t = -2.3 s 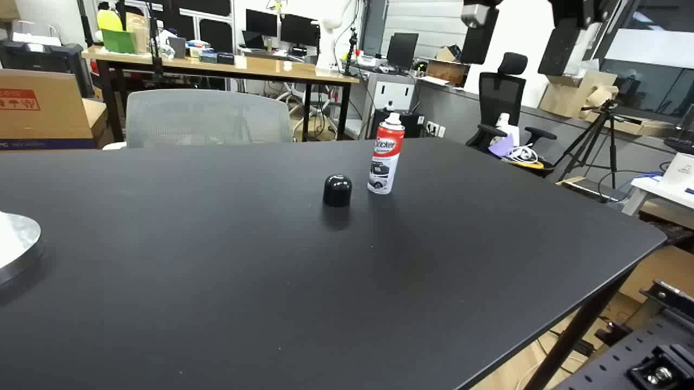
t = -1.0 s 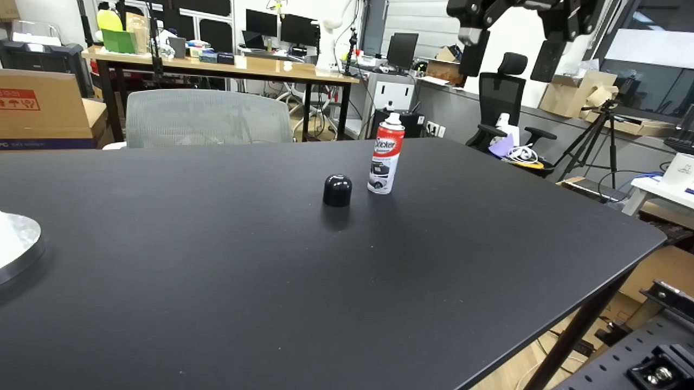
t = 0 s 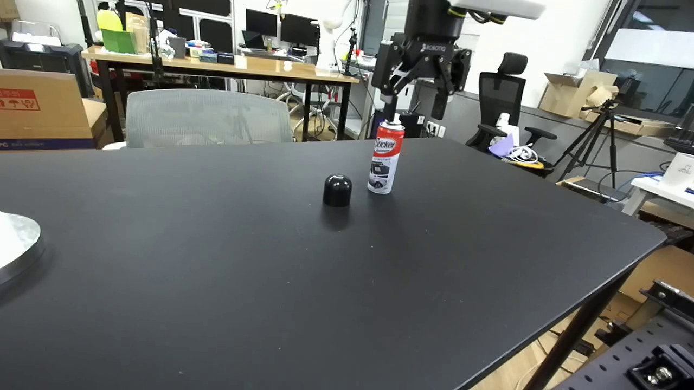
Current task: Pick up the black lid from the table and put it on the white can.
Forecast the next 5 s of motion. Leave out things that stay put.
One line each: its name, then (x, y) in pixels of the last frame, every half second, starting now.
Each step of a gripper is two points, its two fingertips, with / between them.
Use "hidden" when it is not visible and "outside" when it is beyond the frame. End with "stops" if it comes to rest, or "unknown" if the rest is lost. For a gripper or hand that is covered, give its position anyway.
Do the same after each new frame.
black lid: (337, 191) (337, 191) (337, 191) (337, 191) (337, 191) (337, 191) (337, 191) (337, 191) (330, 184) (330, 143) (353, 121)
gripper: (434, 117)/(390, 119) (408, 120)/(366, 123) (395, 130)/(355, 136) (373, 145)/(335, 152) (352, 165)/(315, 170) (349, 175)/(311, 179) (352, 176)/(315, 181) (352, 184)/(322, 188) (340, 180)/(319, 184) (338, 140)/(315, 142) (361, 93)/(336, 90)

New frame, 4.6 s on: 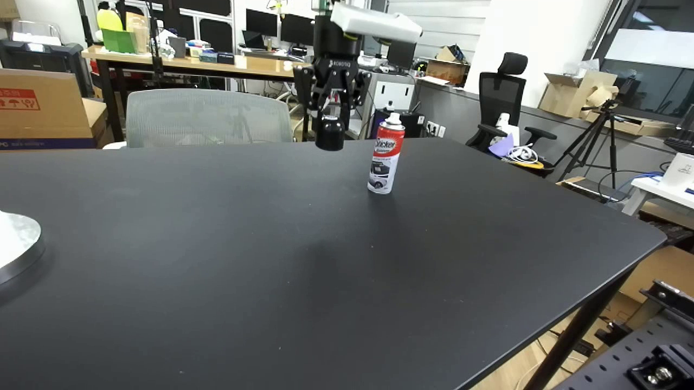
black lid: (331, 133) (358, 117) (386, 102) (404, 93) (404, 97) (404, 102) (401, 105) (398, 106) stops
gripper: (341, 129)/(317, 130) (368, 88)/(342, 83) (402, 82)/(377, 75) (424, 94)/(399, 88) (426, 98)/(402, 92) (420, 102)/(396, 97) (409, 104)/(386, 99) stops

